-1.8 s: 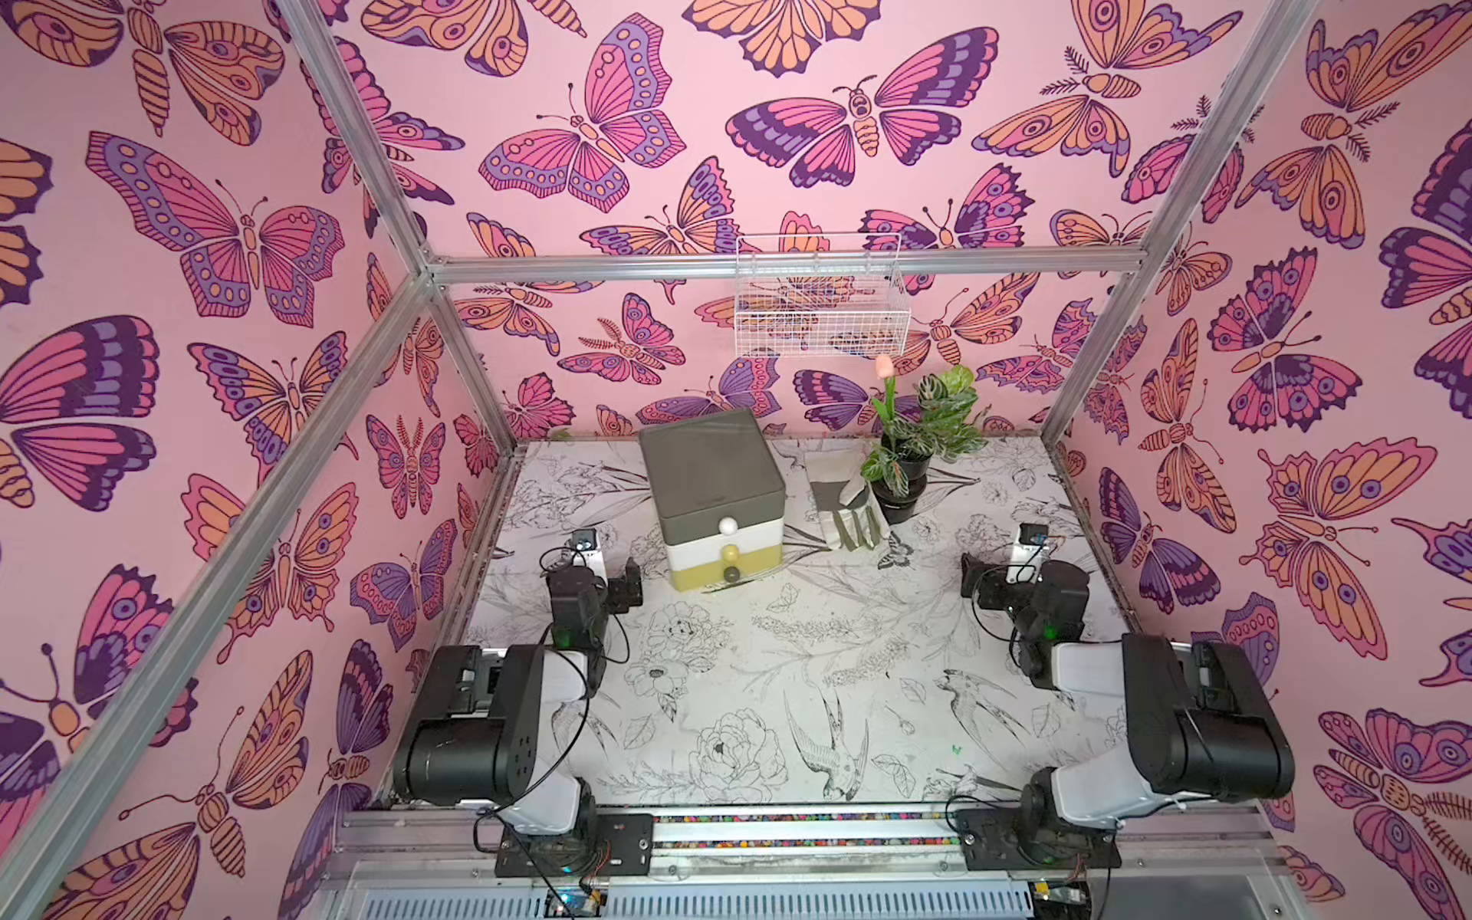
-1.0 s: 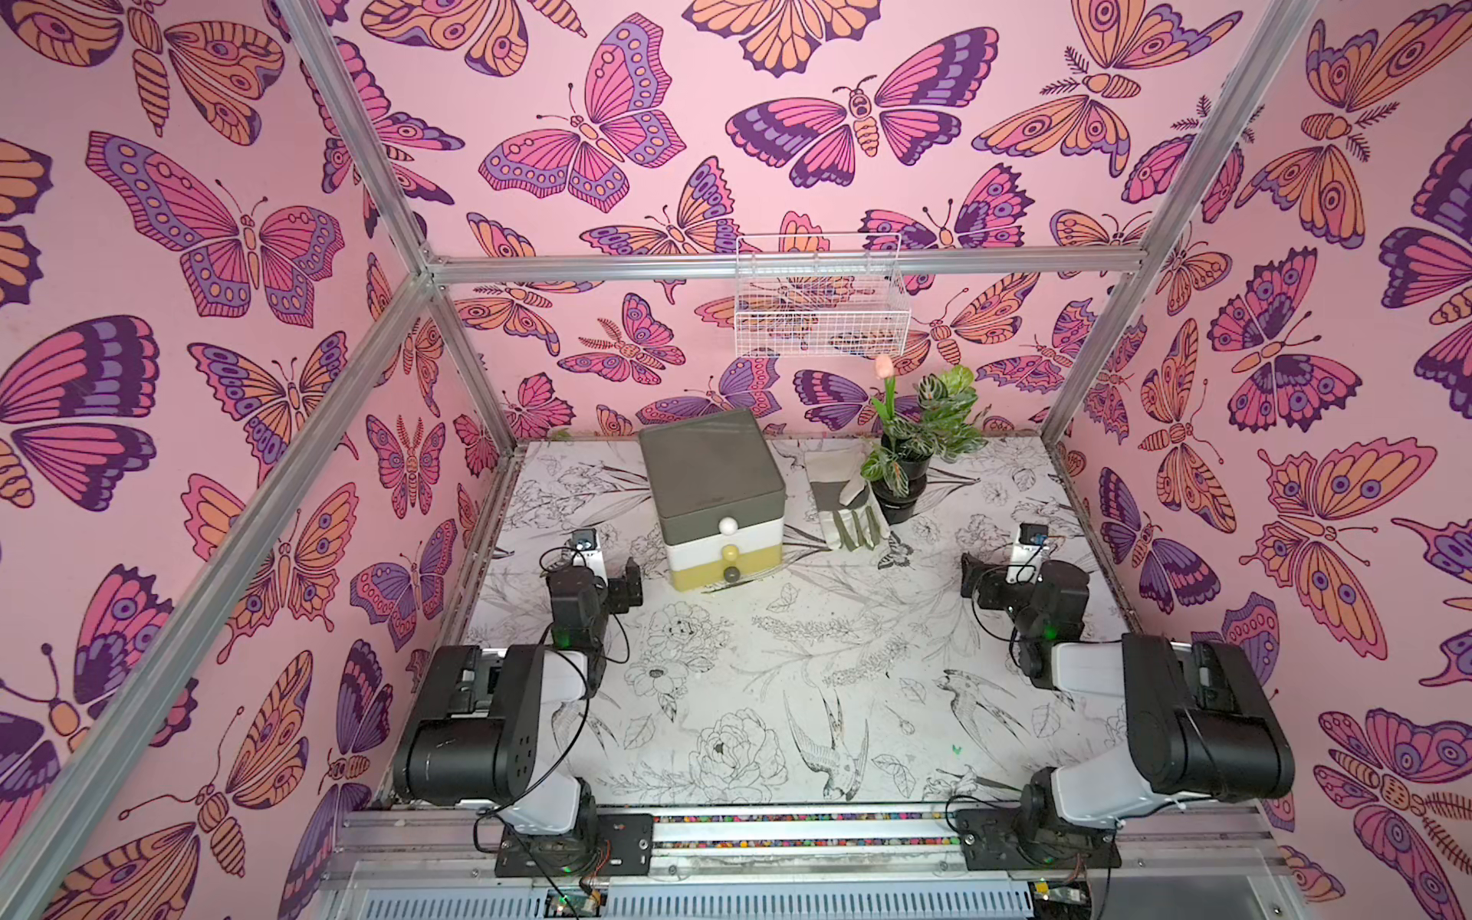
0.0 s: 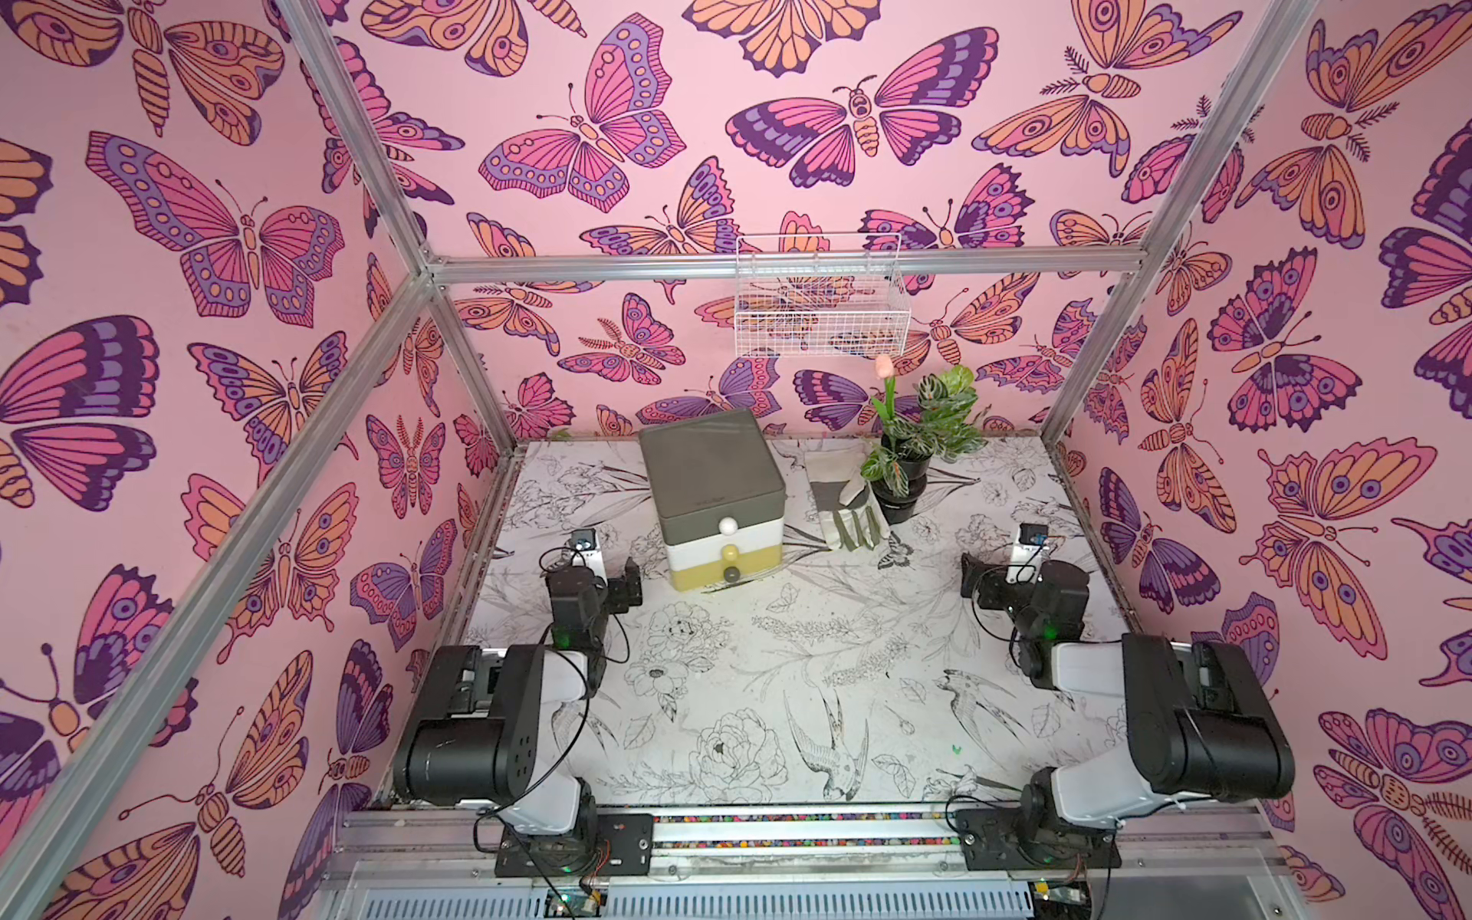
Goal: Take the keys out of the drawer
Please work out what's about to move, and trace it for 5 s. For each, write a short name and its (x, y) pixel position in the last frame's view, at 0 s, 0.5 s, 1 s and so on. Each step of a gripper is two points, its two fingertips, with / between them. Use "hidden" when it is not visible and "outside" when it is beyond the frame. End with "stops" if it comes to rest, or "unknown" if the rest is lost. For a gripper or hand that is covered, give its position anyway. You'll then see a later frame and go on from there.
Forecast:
robot's left gripper: (573, 564)/(629, 561) (549, 560)/(607, 548) (538, 540)/(598, 522) (564, 540)/(621, 521) (593, 513)/(646, 496) (608, 481)/(658, 464) (610, 436)/(654, 419) (625, 425)/(663, 409) (646, 424)/(677, 408) (658, 429)/(682, 417) (655, 439)/(675, 430)
robot's right gripper: (963, 558)/(1015, 560) (983, 543)/(1039, 552) (989, 523)/(1041, 543) (963, 543)/(1005, 568) (921, 561)/(959, 583) (858, 570)/(897, 587) (802, 552)/(835, 571) (762, 517)/(787, 538) (744, 513)/(768, 535) (741, 501)/(767, 524) (747, 505)/(777, 526)

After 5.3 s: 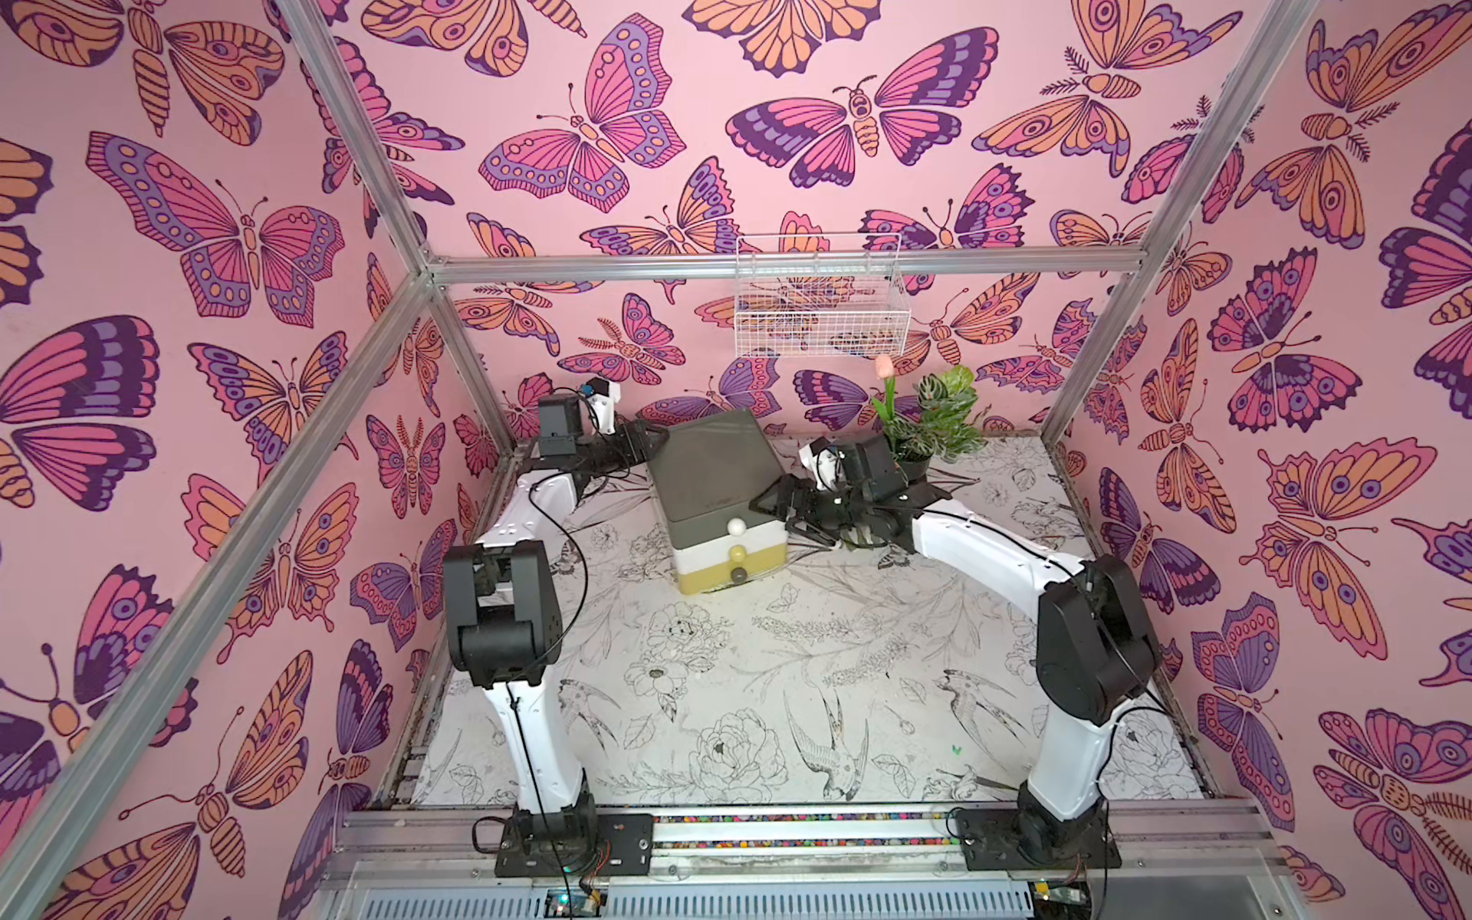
small three-drawer cabinet: (718, 501) (720, 506) (725, 508) (733, 512) (743, 519) (751, 525) (754, 525) (757, 526) (764, 529) stops
gray drawer with white knob: (718, 485) (720, 490) (725, 492) (733, 496) (743, 503) (751, 509) (754, 509) (757, 510) (764, 512) stops
robot's left gripper: (653, 443)/(672, 435) (650, 457)/(669, 450) (654, 459)/(673, 453) (659, 462)/(679, 457) (680, 460)/(699, 456) (689, 466)/(707, 462) (688, 489)/(707, 483) (691, 518)/(714, 511) (710, 538)/(735, 530) (722, 551)/(750, 543) (722, 567)/(752, 558)
robot's right gripper: (751, 504)/(785, 524) (778, 477)/(815, 495) (763, 471)/(796, 486) (760, 476)/(792, 493) (765, 501)/(805, 519) (773, 506)/(814, 524) (771, 474)/(807, 495) (771, 470)/(806, 491) stops

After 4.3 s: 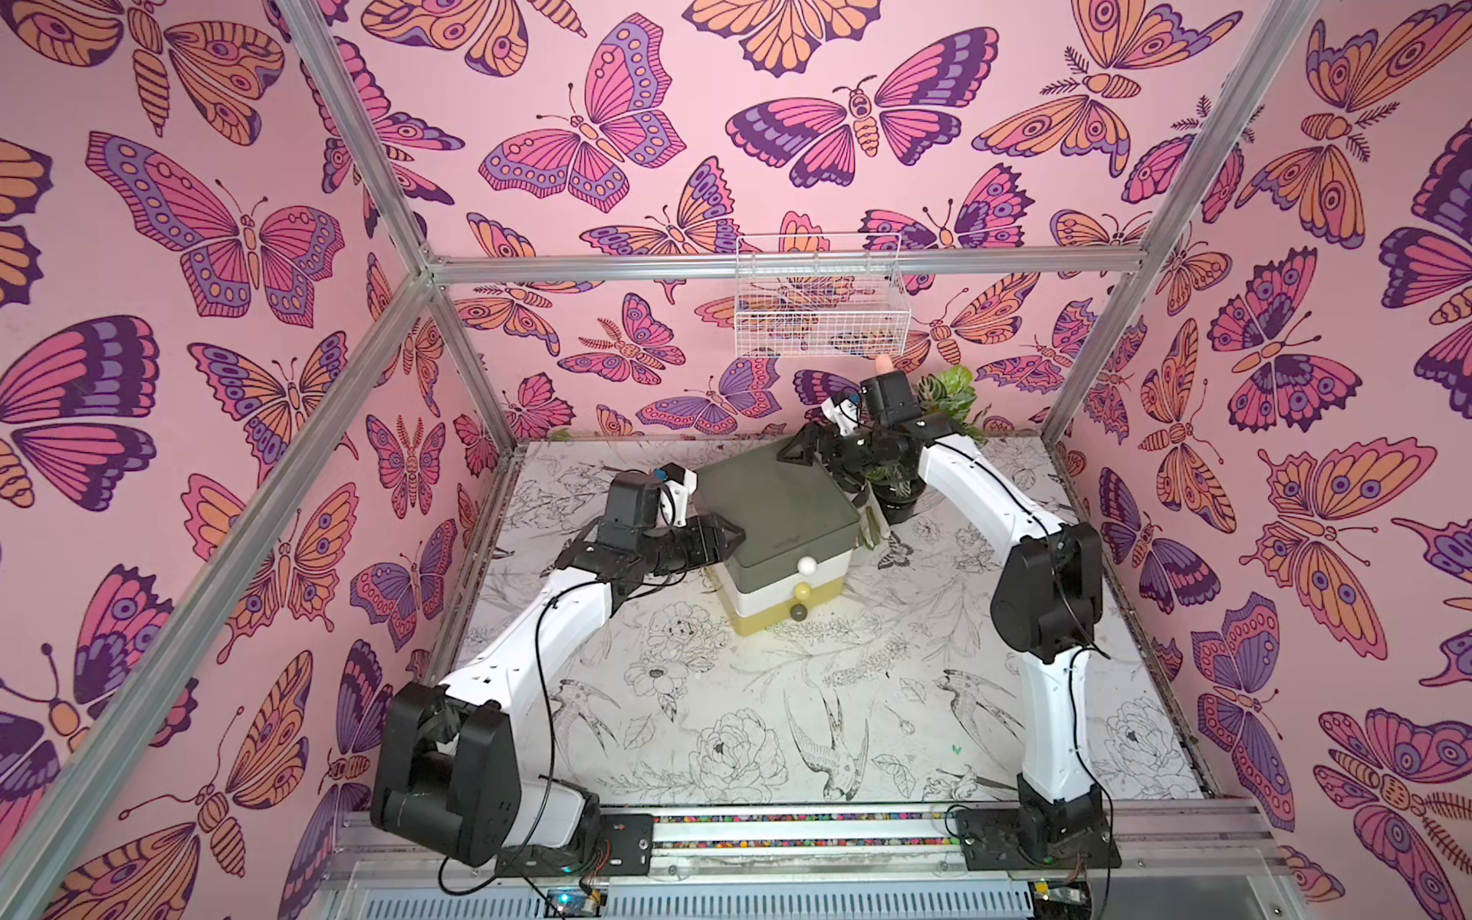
robot's left gripper: (720, 548)/(748, 540) (722, 560)/(753, 552) (722, 568)/(751, 559) (721, 574)/(750, 565) (714, 577)/(744, 565) (708, 578)/(739, 564) (689, 574)/(729, 561) (660, 529)/(706, 521) (685, 494)/(726, 489) (712, 504)/(749, 499) (714, 509)/(751, 504)
robot's right gripper: (775, 456)/(807, 478) (776, 463)/(809, 479) (773, 465)/(806, 481) (770, 470)/(805, 485) (747, 461)/(781, 475) (756, 474)/(791, 492) (770, 485)/(813, 499) (792, 450)/(836, 460) (817, 532)/(849, 548) (807, 557)/(825, 573) (796, 551)/(812, 567)

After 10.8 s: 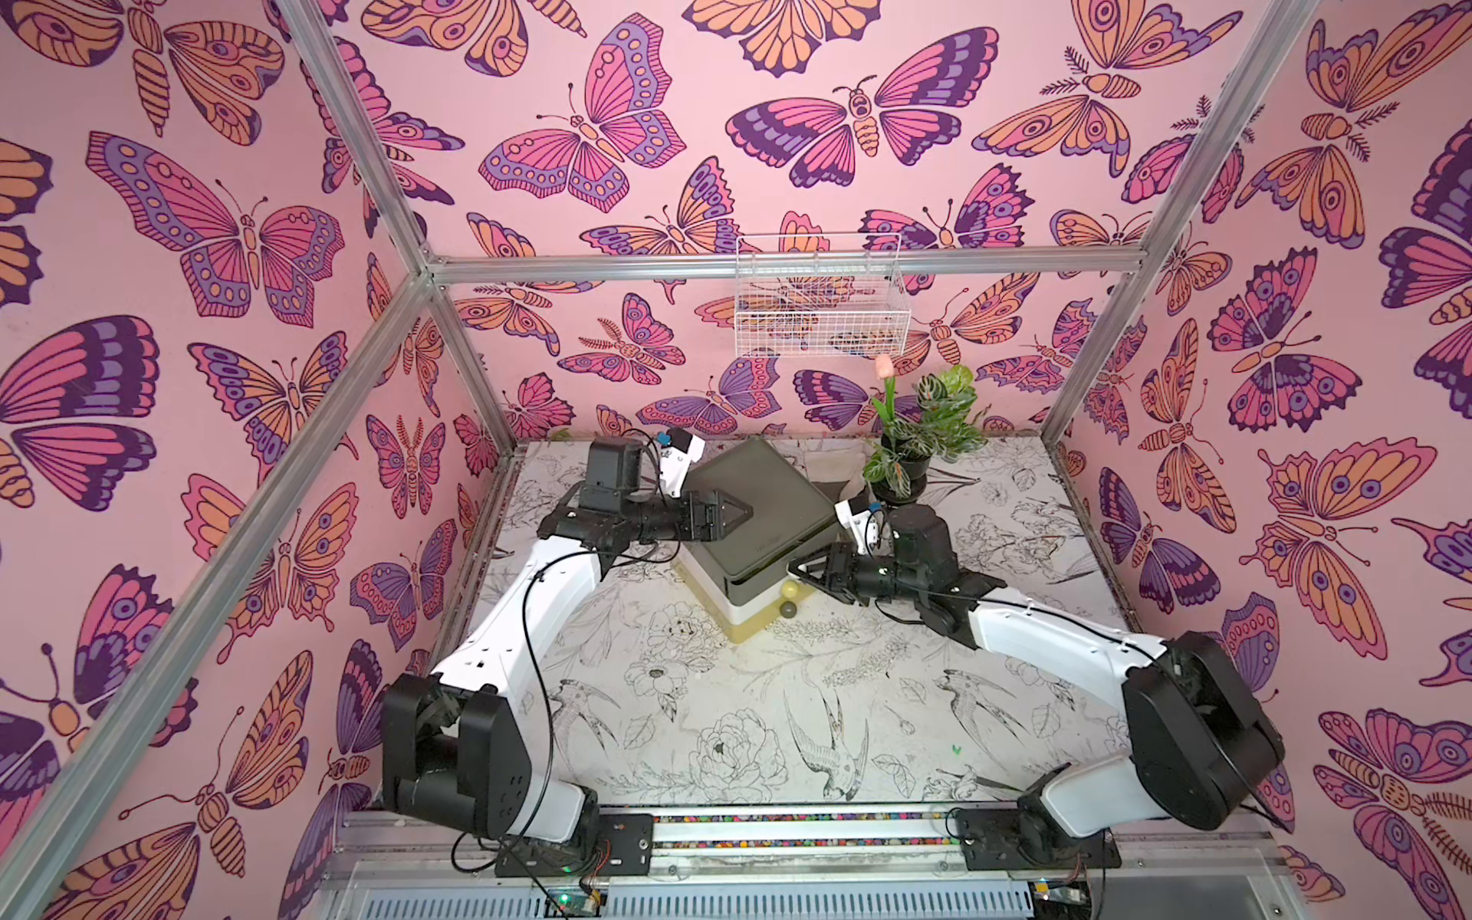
gray drawer with white knob: (759, 529) (776, 546) (794, 563) (807, 580) (817, 589) stops
key with yellow tag: hidden hidden (807, 584) (823, 603) (833, 612) stops
key with yellow tag: hidden hidden (777, 591) (794, 607) (803, 616) stops
robot's right gripper: (789, 567)/(798, 574) (801, 575)/(809, 581) (832, 603)/(840, 608) (851, 622)/(859, 627) (863, 632)/(871, 637) (865, 635)/(873, 640) (884, 636)/(904, 645) (842, 578)/(872, 582) (817, 599)/(851, 595) (826, 614)/(857, 609) (819, 613)/(843, 609)

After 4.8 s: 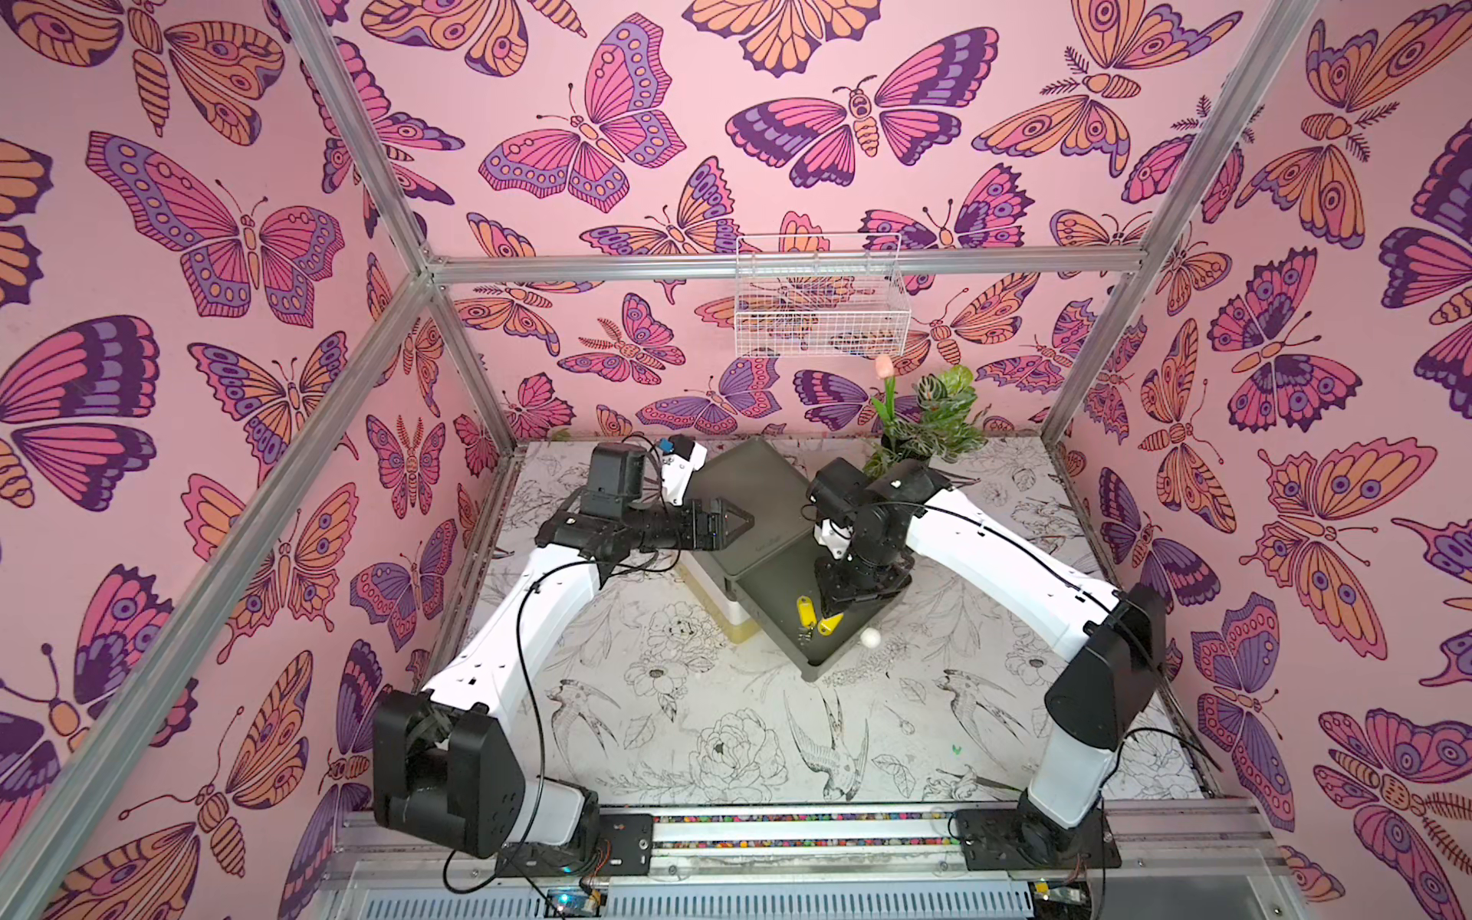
robot's right gripper: (822, 615)/(849, 611) (816, 613)/(838, 610) (824, 611)/(834, 610) (831, 608)/(832, 608) (826, 590)/(827, 589) (817, 600)/(843, 597) (821, 601)/(833, 600) (826, 600)/(827, 599) (833, 577)/(834, 577) (821, 596)/(843, 596) (817, 601)/(835, 602)

